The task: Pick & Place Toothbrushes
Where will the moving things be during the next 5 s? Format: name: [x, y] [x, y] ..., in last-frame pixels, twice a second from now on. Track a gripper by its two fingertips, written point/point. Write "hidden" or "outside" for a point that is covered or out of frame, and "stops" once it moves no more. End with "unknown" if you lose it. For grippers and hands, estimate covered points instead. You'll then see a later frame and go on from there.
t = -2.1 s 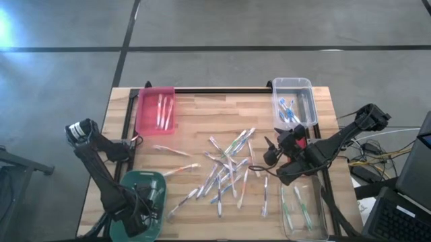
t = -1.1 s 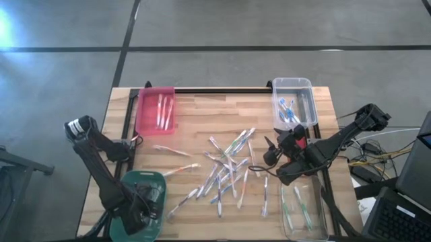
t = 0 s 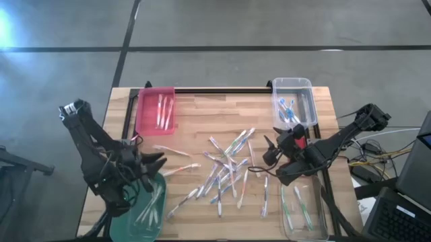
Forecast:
robot's left gripper: [164, 153]/[167, 158] [171, 136]/[174, 140] [190, 142]/[192, 145] [209, 155]/[209, 159] [209, 151]/[209, 154] stops
robot's right gripper: [265, 135]/[273, 128] [261, 144]/[267, 136] [269, 172]/[274, 165] [291, 184]/[296, 179] [299, 193]/[305, 189] [299, 201]/[305, 196] [299, 205]/[305, 198] [299, 203]/[305, 198] [299, 205]/[302, 197] stops

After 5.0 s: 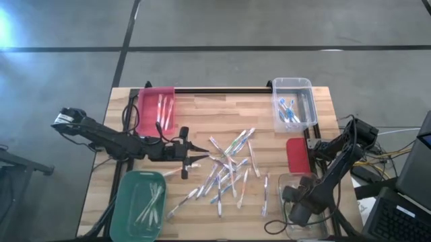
green wrapped toothbrush: [303, 208] [303, 208] [303, 208] [303, 209] [300, 205] [288, 196] [274, 185] [256, 178] [232, 175] [218, 173] [219, 172]
robot's left gripper: [209, 151]/[209, 155] [209, 151]/[209, 155] [209, 151]/[209, 155] [209, 151]/[209, 155] [209, 151]/[209, 155] [209, 151]/[209, 155] [209, 151]/[209, 155] [209, 151]/[209, 155] [211, 159]/[210, 163] [217, 161]/[215, 171] [227, 166]/[225, 175]
robot's right gripper: [298, 208]/[300, 199] [300, 206]/[302, 199] [301, 207]/[302, 204] [301, 208]/[301, 208] [304, 206]/[304, 205] [285, 193]/[285, 193] [266, 177]/[266, 177] [253, 174]/[253, 173] [227, 177]/[227, 176] [219, 166]/[219, 165] [218, 166]/[218, 166]

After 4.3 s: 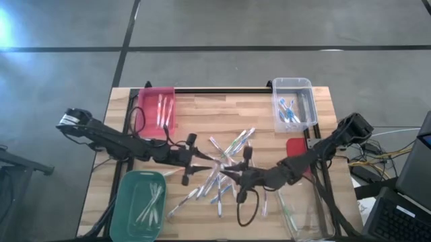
green wrapped toothbrush: [218, 173] [219, 172] [219, 172] [220, 170] [208, 163] [178, 152] [164, 165] [151, 183] [149, 194] [152, 198] [152, 198]
robot's left gripper: [214, 160]/[213, 168] [224, 165]/[222, 175] [227, 168]/[226, 172] [226, 170]/[226, 172] [213, 162]/[213, 163] [184, 153]/[184, 154] [169, 172]/[170, 173] [153, 190]/[154, 191] [149, 201]/[150, 201] [152, 207]/[153, 208] [150, 207]/[151, 208]
robot's right gripper: [220, 169]/[220, 169] [218, 166]/[218, 166] [218, 167]/[218, 166] [220, 168]/[220, 165] [240, 165]/[242, 156] [250, 145]/[256, 136] [257, 142]/[264, 134] stops

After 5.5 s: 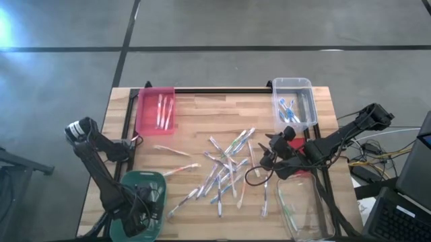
green wrapped toothbrush: [287, 210] [287, 210] [287, 210] [287, 210] [287, 210] [287, 210] [287, 210] [287, 210] [287, 210] [283, 212] [278, 214]
clear plastic container: [305, 208] [305, 208] [305, 208] [305, 208] [305, 208] [305, 208] [305, 208] [305, 208] [305, 208] [301, 209] [295, 209]
robot's left gripper: [148, 208]/[154, 210] [146, 208]/[153, 209] [161, 191]/[165, 193] [173, 168]/[175, 172] [187, 159]/[190, 167] [203, 167]/[204, 178] [219, 181]/[217, 192] stops
robot's right gripper: [259, 143]/[265, 135] [258, 143]/[265, 135] [258, 143]/[265, 134] [259, 143]/[265, 135] [258, 143]/[265, 134] [256, 142]/[264, 133] [260, 162]/[264, 155] [293, 194]/[297, 189] [294, 211]/[299, 208] [279, 219]/[285, 214] [281, 214]/[285, 209]

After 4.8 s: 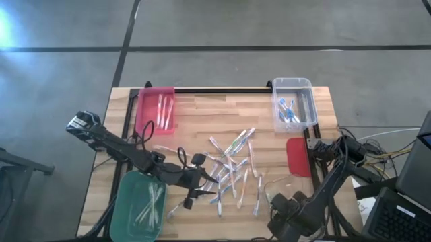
robot's right gripper: [280, 215]/[285, 210] [283, 212]/[287, 207] [290, 206]/[295, 202] [294, 200]/[297, 198] [291, 202]/[295, 199] [274, 215]/[279, 210] [269, 214]/[275, 209] [273, 211]/[274, 211] [276, 214]/[276, 214] stops

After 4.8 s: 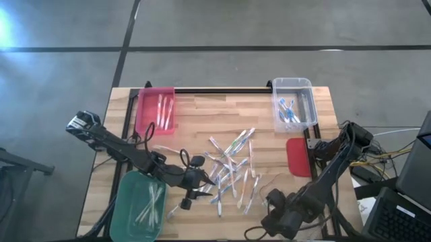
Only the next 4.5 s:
green wrapped toothbrush: [278, 215] [279, 212] [281, 210] [285, 208] [287, 208] [287, 208] [288, 207] [288, 207] [288, 207] [284, 195]
robot's right gripper: [273, 219]/[273, 219] [275, 213]/[275, 213] [277, 212]/[281, 208] [293, 203]/[296, 195] [295, 203]/[297, 194] [295, 207]/[294, 199] [293, 207]/[292, 199] [293, 204]/[292, 200] [293, 205]/[293, 205] [291, 197]/[291, 197]

